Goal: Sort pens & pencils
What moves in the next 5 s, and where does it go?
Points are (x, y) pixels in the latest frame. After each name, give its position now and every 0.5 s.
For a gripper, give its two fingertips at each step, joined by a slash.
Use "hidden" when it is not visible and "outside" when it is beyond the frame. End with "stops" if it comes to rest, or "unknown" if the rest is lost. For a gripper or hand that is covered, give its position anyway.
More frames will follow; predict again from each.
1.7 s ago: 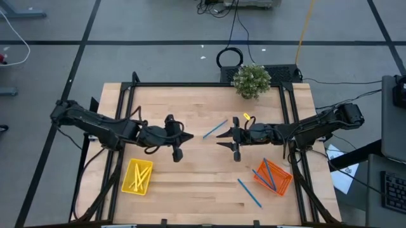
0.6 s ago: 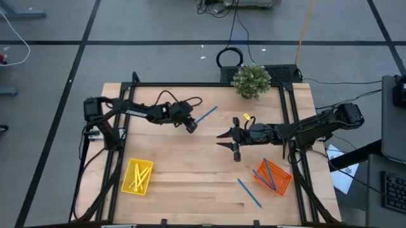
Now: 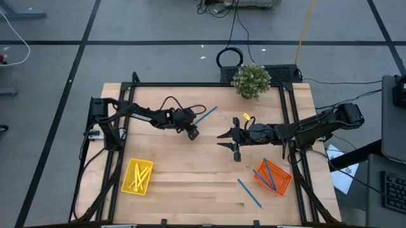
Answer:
blue pencil: (205, 116) (205, 116) (206, 116) (206, 118) (207, 118) (201, 119) (193, 125) (187, 139) stops
robot's left gripper: (193, 121)/(196, 126) (192, 123)/(196, 127) (194, 125)/(194, 125) (193, 126)/(193, 126) (194, 125)/(194, 125) (187, 121)/(187, 121) (182, 131)/(182, 131) (182, 135)/(182, 135) stops
robot's right gripper: (217, 143)/(217, 138) (217, 143)/(217, 138) (217, 143)/(217, 138) (217, 143)/(217, 138) (217, 143)/(217, 138) (218, 144)/(218, 139) (217, 143)/(217, 138) (215, 144)/(215, 139) (214, 144)/(214, 139) (203, 144)/(204, 137) (187, 143)/(189, 132)

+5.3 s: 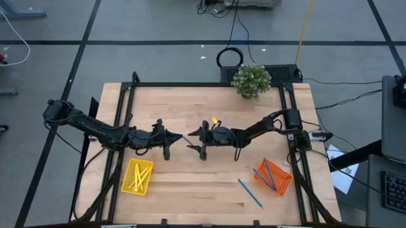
blue pencil: (187, 141) (187, 141) (187, 141) (186, 139) (196, 137) (230, 133) (258, 156) (267, 171) (267, 176) stops
robot's left gripper: (183, 136)/(183, 136) (183, 136)/(183, 136) (183, 136)/(183, 136) (182, 134)/(183, 138) (174, 129)/(176, 138) stops
robot's right gripper: (187, 145)/(188, 135) (187, 143)/(187, 139) (186, 142)/(186, 142) (186, 142)/(186, 141) (197, 140)/(197, 139) (229, 136)/(230, 136) (260, 161)/(261, 161) (270, 177)/(270, 177) (272, 180)/(274, 178) (260, 187)/(260, 184) (243, 200)/(243, 197)

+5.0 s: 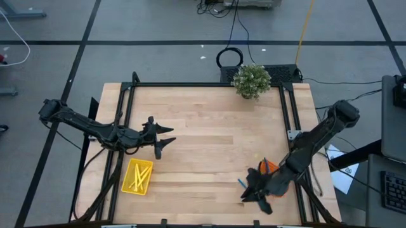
blue pencil: (265, 178) (265, 178) (265, 178) (265, 178) (264, 178) (263, 178) (260, 177) (252, 174) stops
blue pencil: (250, 193) (250, 193) (250, 193) (250, 193) (246, 192) (241, 190) (234, 187) (227, 184) (227, 186) (231, 182) (243, 175)
orange basket: (273, 177) (273, 177) (273, 177) (273, 177) (273, 177) (271, 177) (269, 177) (260, 173) stops
robot's right gripper: (243, 201)/(242, 199) (251, 212)/(252, 210) (260, 214)/(261, 212) (261, 212)/(262, 210) (260, 206)/(262, 205) (259, 203)/(260, 202) (244, 193)/(244, 193) (239, 190)/(239, 190) (239, 192)/(239, 192) (239, 185)/(239, 185) (259, 174)/(259, 174)

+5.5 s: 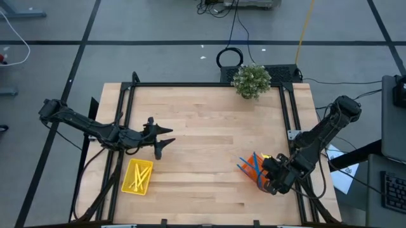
robot's left gripper: (173, 131)/(175, 139) (173, 131)/(175, 139) (173, 130)/(176, 138) (168, 111)/(169, 115) (161, 115)/(161, 115) (166, 124)/(166, 124) (164, 130)/(164, 130) (164, 134)/(164, 134) (164, 131)/(164, 132) (162, 131)/(162, 132) (159, 132)/(159, 133)
robot's right gripper: (267, 177)/(267, 177) (265, 181)/(266, 179) (255, 176)/(256, 170) (239, 132)/(239, 130) (245, 133)/(245, 133) (250, 133)/(250, 133) (253, 136)/(253, 136) (257, 146)/(257, 146) (258, 145)/(258, 145) (258, 144)/(258, 144) (255, 140)/(255, 140)

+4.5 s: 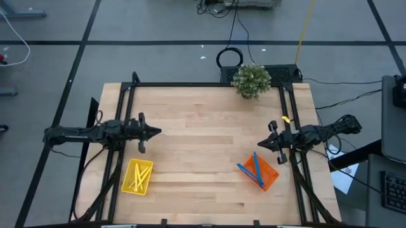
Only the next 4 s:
robot's left gripper: (162, 131)/(162, 132) (159, 132)/(159, 133) (159, 138)/(158, 139) (159, 134)/(159, 135) stops

